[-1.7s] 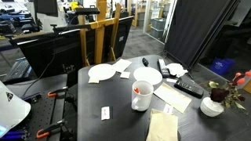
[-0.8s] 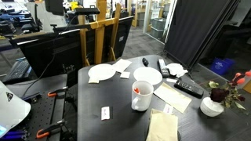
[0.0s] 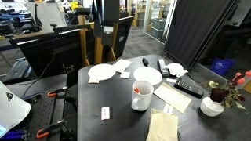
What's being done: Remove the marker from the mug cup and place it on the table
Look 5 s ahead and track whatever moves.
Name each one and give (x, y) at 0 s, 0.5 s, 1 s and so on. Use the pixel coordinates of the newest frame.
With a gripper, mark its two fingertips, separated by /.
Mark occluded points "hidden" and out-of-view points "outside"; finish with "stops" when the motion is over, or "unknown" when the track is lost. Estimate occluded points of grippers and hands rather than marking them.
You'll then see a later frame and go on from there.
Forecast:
gripper: (108, 44)/(99, 37) (123, 61)/(116, 51) (134, 69)/(126, 58) (135, 71)/(127, 60) (135, 76)/(126, 64) (142, 84)/(133, 72) (143, 83)/(139, 78) (144, 85)/(140, 80) (143, 88)/(140, 83) (144, 90)/(140, 85) (143, 91)/(139, 86)

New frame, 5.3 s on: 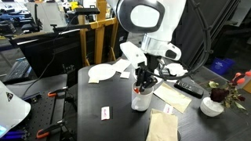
red and white marker: (140, 98) (140, 98) (140, 97) (138, 89) (137, 82) (135, 74) (119, 68) (103, 71) (101, 77) (103, 86) (105, 97)
gripper: (142, 91)/(138, 86) (141, 92)/(137, 86) (139, 91)/(137, 88) (139, 89)/(137, 87) (139, 80)/(137, 78) (134, 65)/(132, 63) (116, 56)/(115, 54) (94, 57)/(95, 55) (91, 64)/(94, 62) (97, 71)/(100, 70) (96, 83)/(99, 81)

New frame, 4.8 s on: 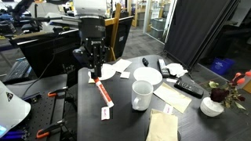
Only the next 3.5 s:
red and white marker: (104, 92) (106, 103) (115, 111) (115, 115) (114, 118) (116, 118) (122, 113) (128, 109)
gripper: (96, 78)/(99, 76) (99, 89)/(102, 88) (108, 98)/(111, 96) (108, 102)/(111, 100) (107, 107)/(109, 105) (104, 108)/(113, 101) (107, 99)/(117, 88) (107, 85)/(116, 73)

